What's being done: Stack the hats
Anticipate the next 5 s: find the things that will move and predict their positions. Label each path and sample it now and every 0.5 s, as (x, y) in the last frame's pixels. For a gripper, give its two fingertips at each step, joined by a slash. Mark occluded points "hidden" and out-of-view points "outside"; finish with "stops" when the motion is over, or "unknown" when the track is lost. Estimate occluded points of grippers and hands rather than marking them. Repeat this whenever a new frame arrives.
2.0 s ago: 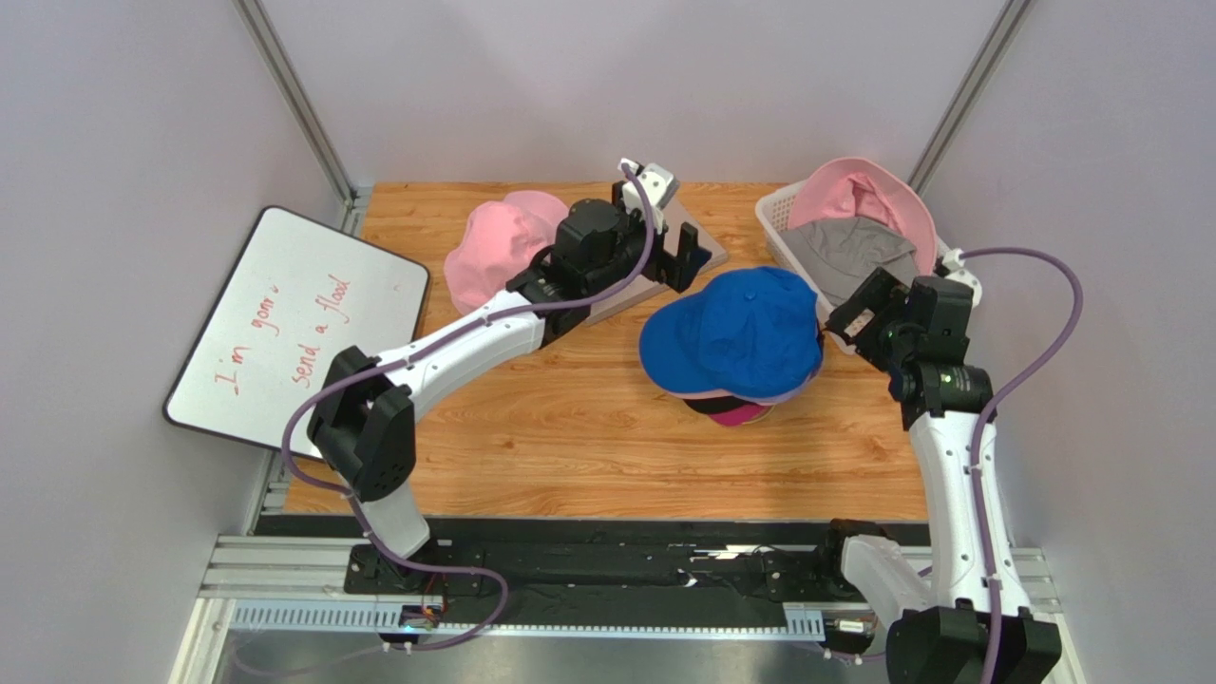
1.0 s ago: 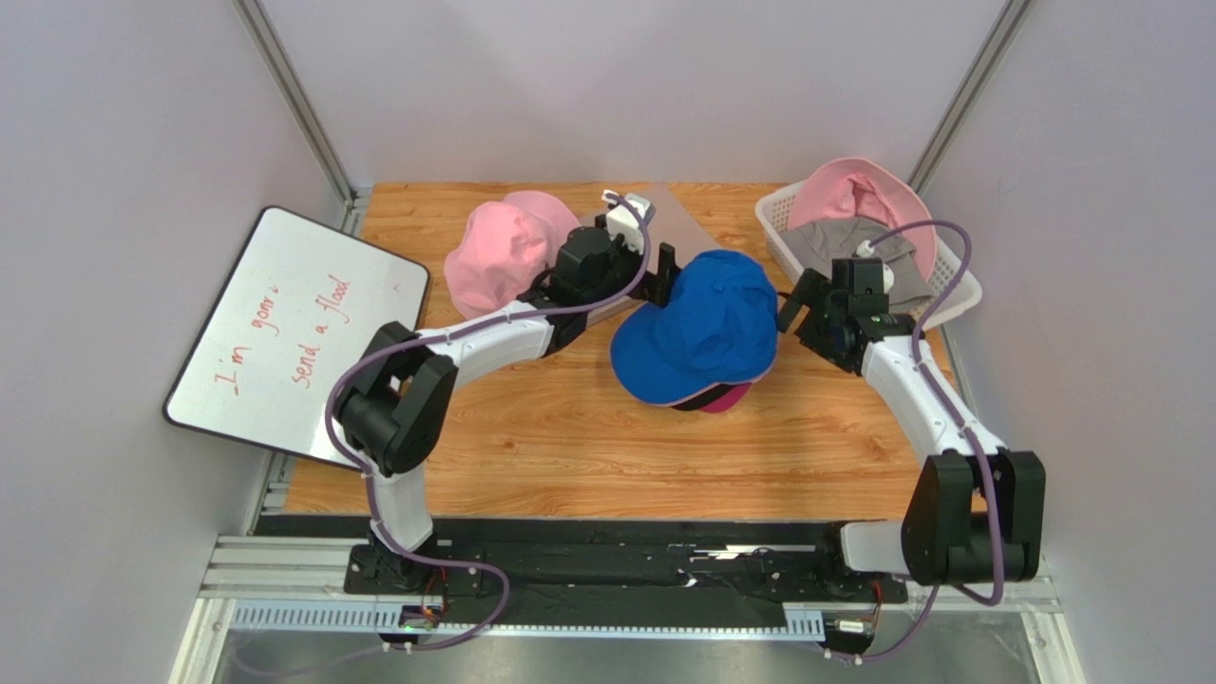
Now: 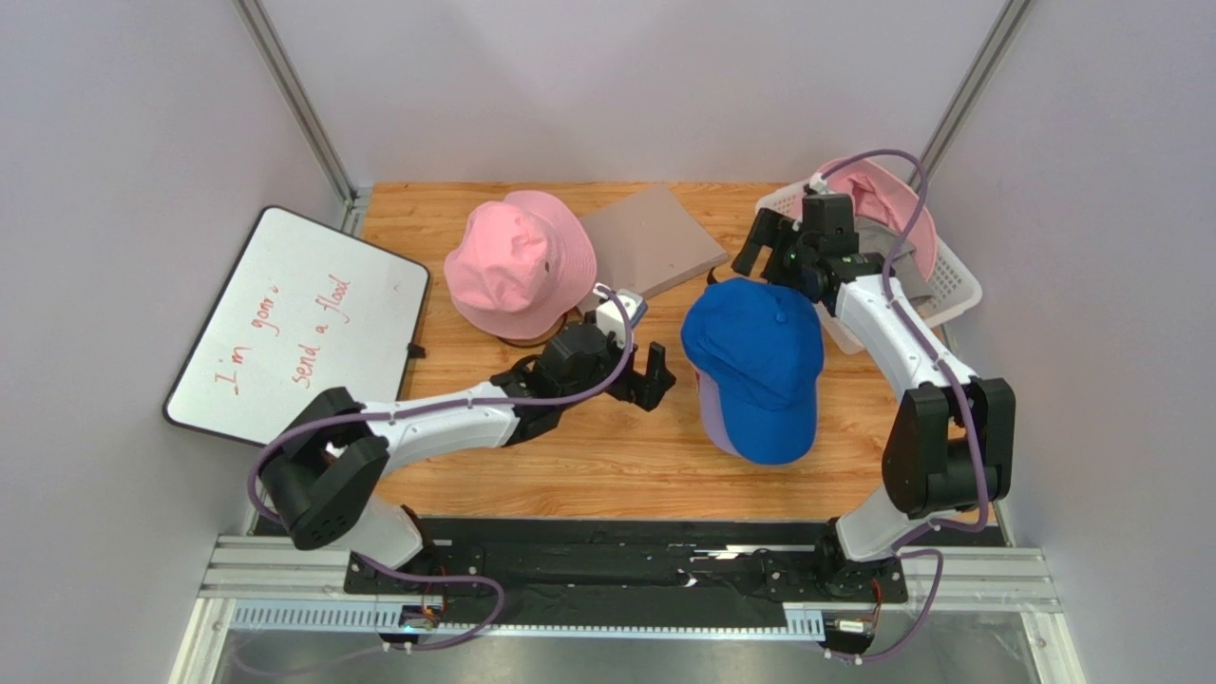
blue baseball cap: (756, 367) (756, 367) (756, 367) (716, 370) stops
robot's left gripper: (633, 355)/(675, 378) (633, 365)/(676, 386) (631, 372)/(676, 389) (611, 369)/(658, 384) (601, 353)/(649, 365) (608, 328)/(655, 338) (594, 355)/(640, 363) (607, 376)/(653, 388) (599, 373)/(646, 385) (628, 348)/(656, 360) (649, 356)/(670, 363)
robot's right gripper: (736, 265)/(782, 283) (851, 255)/(899, 290) (819, 366)/(861, 402) (777, 360)/(823, 387) (777, 369)/(825, 396) (784, 378)/(833, 405) (783, 394)/(831, 422) (768, 402)/(816, 428) (776, 407)/(827, 433) (785, 393)/(836, 419) (787, 390)/(839, 417)

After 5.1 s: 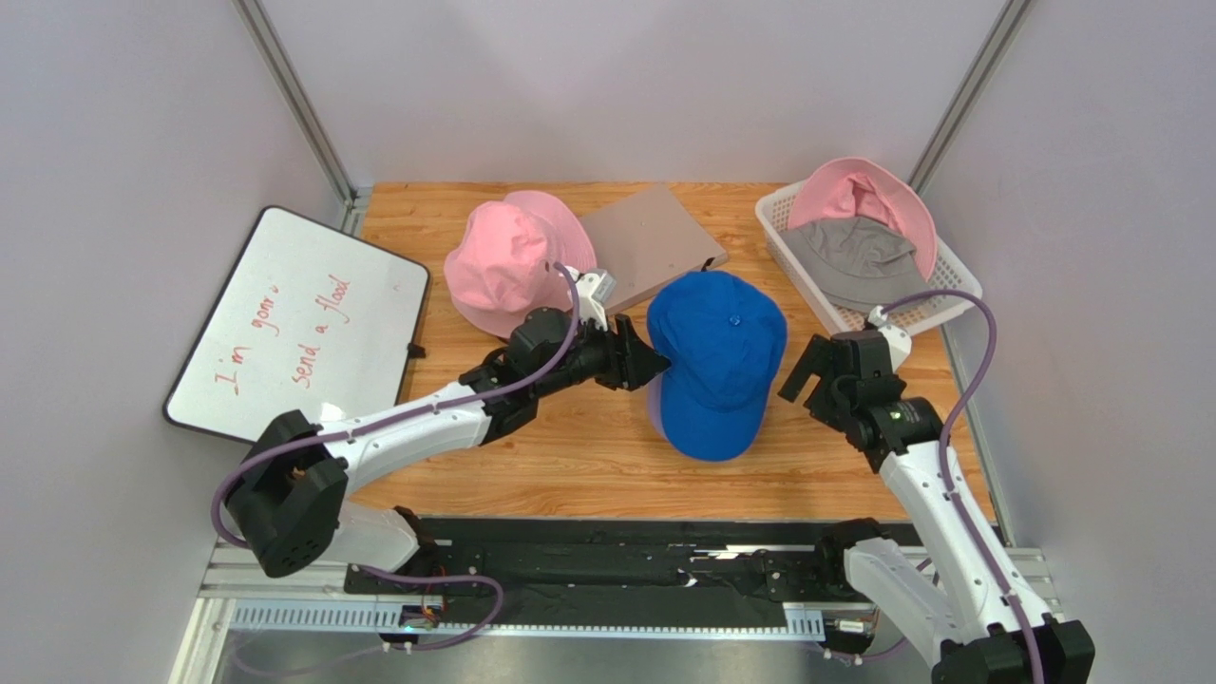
robot's left gripper: (652, 356)/(672, 362) (659, 357)/(675, 361) (669, 354)/(671, 354) (664, 357)/(664, 357) (656, 360)/(656, 360) (615, 355)/(652, 362) (526, 328)/(576, 336) (480, 317)/(536, 327) (486, 322)/(541, 334) (482, 328)/(537, 341) (469, 332)/(524, 345)
robot's right gripper: (788, 388)/(840, 415) (792, 388)/(844, 416) (793, 387)/(845, 415) (797, 381)/(849, 410) (800, 376)/(853, 405) (820, 347)/(877, 376) (863, 259)/(927, 290) (878, 234)/(929, 256) (895, 271)/(937, 287) (903, 290)/(907, 291) (904, 268)/(904, 268)

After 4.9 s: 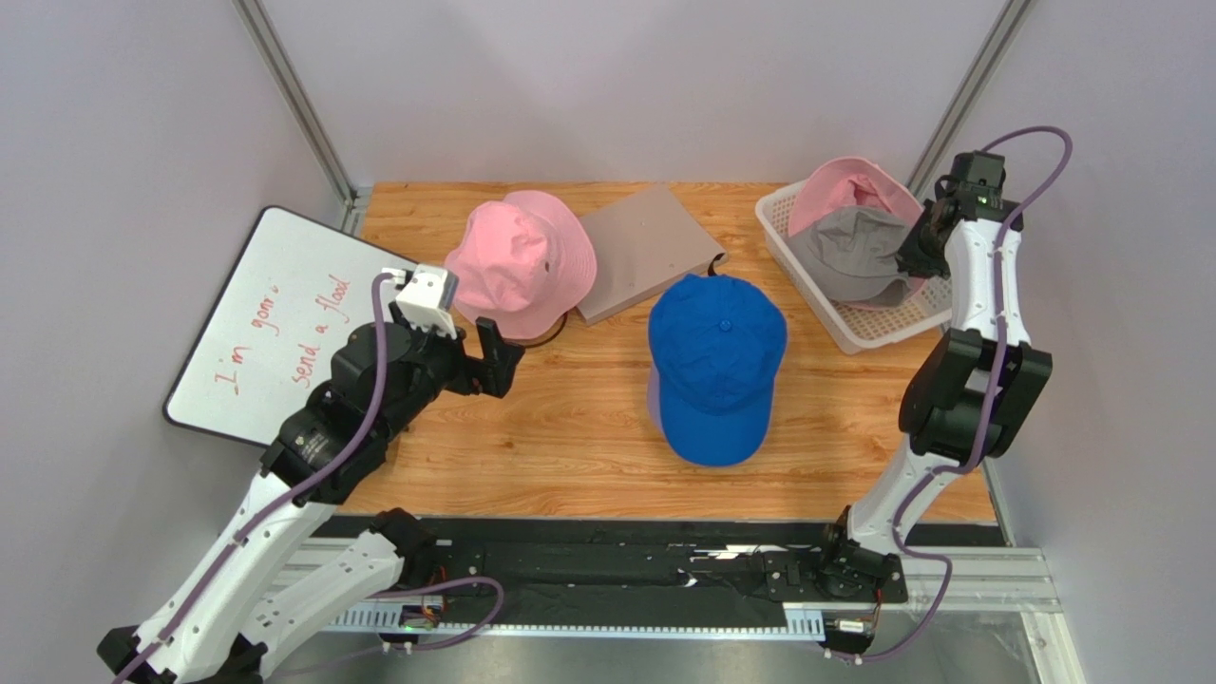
grey bucket hat: (853, 255) (898, 183) (768, 136) (615, 185) (606, 189) (615, 195) (580, 216) (529, 258) (548, 321) (537, 338) (530, 337)
robot's left gripper: (468, 332)/(523, 345) (508, 311)/(557, 329) (579, 250)/(621, 286) (604, 248)/(635, 275) (527, 263)/(571, 293) (575, 263)/(602, 282) (545, 222)/(545, 222) (505, 234)/(505, 234) (518, 282)/(518, 282) (502, 294)/(502, 294) (498, 293)/(498, 293)
robot's right gripper: (906, 270)/(906, 270) (897, 171)/(897, 171) (773, 139)/(773, 139) (616, 185)/(616, 185) (615, 180)/(615, 180) (615, 188)/(615, 188) (622, 217)/(652, 213) (655, 229)/(692, 217) (620, 298)/(642, 284) (608, 324)/(624, 309) (593, 330)/(600, 324)

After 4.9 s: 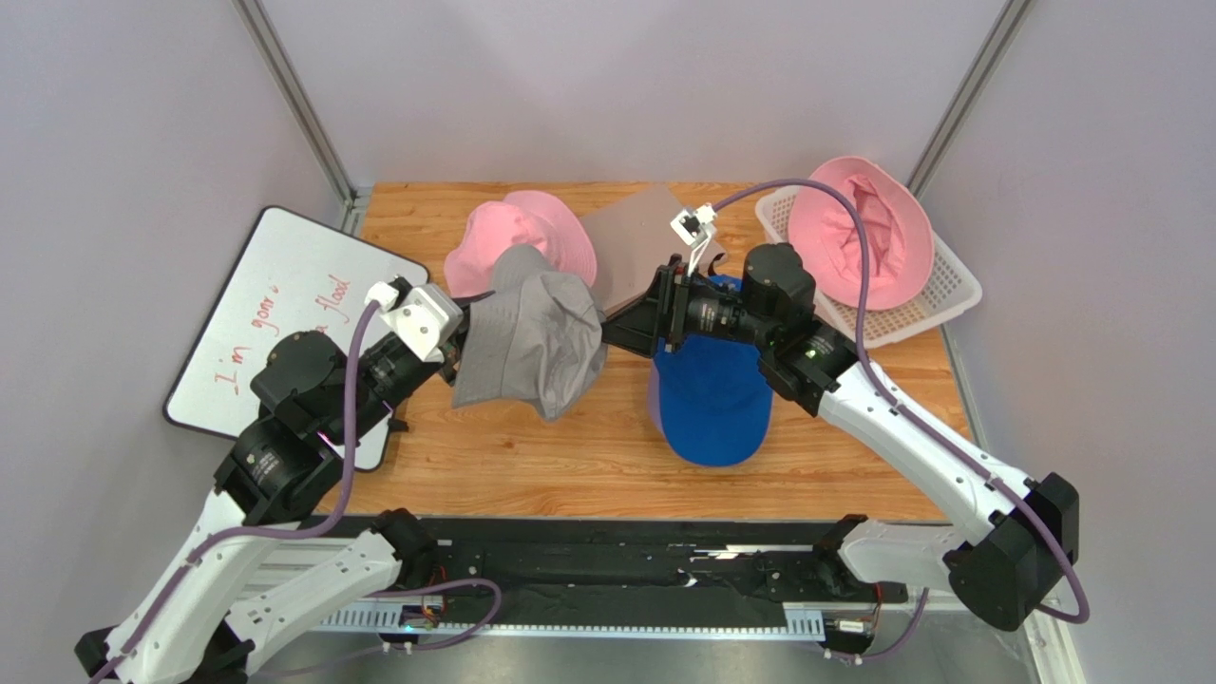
grey bucket hat: (530, 338) (532, 328) (559, 291) (532, 250) (528, 232) (520, 234) (511, 235) stops
robot's left gripper: (500, 294)/(500, 294) (495, 291)/(495, 291) (509, 245)/(509, 245) (474, 206)/(474, 206) (431, 191)/(453, 193) (403, 265)/(446, 254) (410, 299)/(451, 282) (425, 272)/(444, 260) (432, 271)/(448, 259) (451, 251)/(463, 246) (449, 245)/(449, 245)
robot's right gripper: (592, 332)/(604, 321) (601, 325)/(601, 325) (619, 249)/(619, 249) (574, 223)/(574, 223) (550, 192)/(550, 192) (528, 198)/(528, 198) (511, 193)/(511, 193) (507, 200)/(507, 200) stops

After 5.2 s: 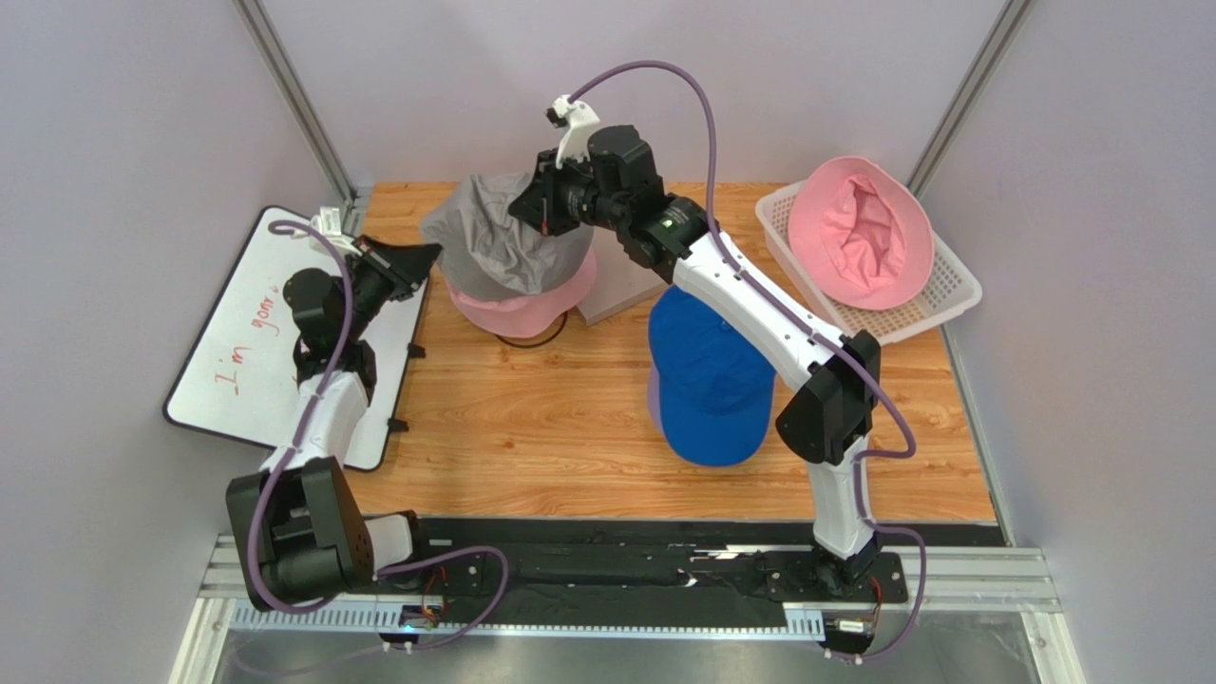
grey bucket hat: (502, 236) (490, 247) (492, 247) (494, 247) (494, 247) (493, 246) (501, 246) (512, 250) (524, 253) (533, 255) (546, 261)
pink bucket hat: (519, 264) (530, 253) (530, 249) (530, 249) (530, 249) (530, 249) (533, 250) (538, 253) (544, 255) (550, 257) (561, 261)
robot's left gripper: (437, 245)/(437, 245) (430, 270)/(430, 270) (432, 267)/(432, 267) (432, 267)/(432, 267) (432, 267)/(432, 267) (433, 265)/(433, 265) (441, 264)/(441, 264) (452, 266)/(452, 266) (466, 267)/(466, 267) (476, 269)/(476, 269) (487, 271)/(487, 271)
robot's right gripper: (513, 209)/(513, 209) (514, 209)/(514, 209) (510, 215)/(544, 207) (557, 197)/(586, 194) (540, 209)/(565, 206) (542, 206)/(543, 206) (559, 216)/(559, 216) (578, 224)/(578, 224) (582, 226)/(582, 226) (593, 230)/(593, 230) (606, 241)/(606, 241)

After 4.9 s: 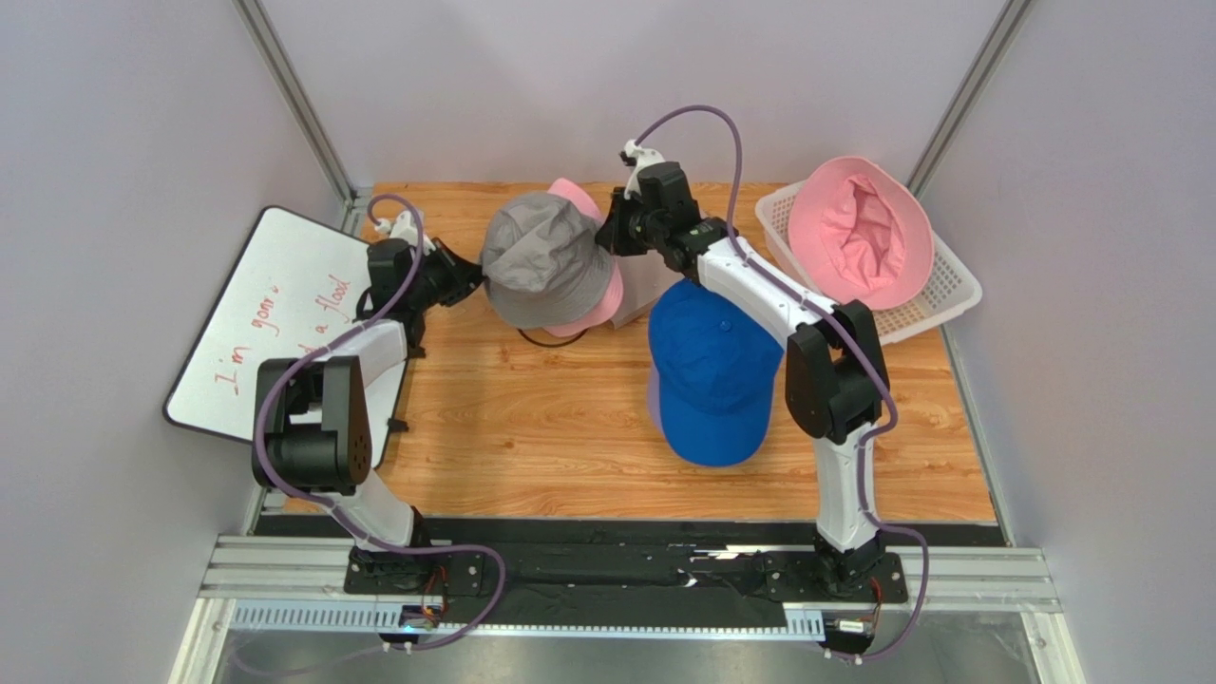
grey bucket hat: (545, 260) (555, 270) (542, 277) (534, 281) (543, 281) (543, 281) (543, 283) (540, 290) (549, 287) (564, 285) (565, 287)
pink bucket hat: (560, 260) (570, 268) (559, 283) (557, 289) (564, 291) (564, 291) (564, 291) (561, 301) (575, 297) (586, 295) (586, 296)
robot's left gripper: (486, 272)/(486, 272) (498, 274)/(498, 274) (494, 260)/(494, 260) (504, 257)/(504, 257) (510, 264)/(510, 264) stops
robot's right gripper: (605, 239)/(605, 239) (615, 254)/(615, 254) (597, 287)/(597, 287) (584, 315)/(597, 313) (608, 276)/(633, 273) (583, 261)/(603, 259) (577, 258)/(592, 257) (564, 276)/(580, 274) (580, 271)/(580, 271) (616, 265)/(633, 263) (612, 272)/(617, 272)

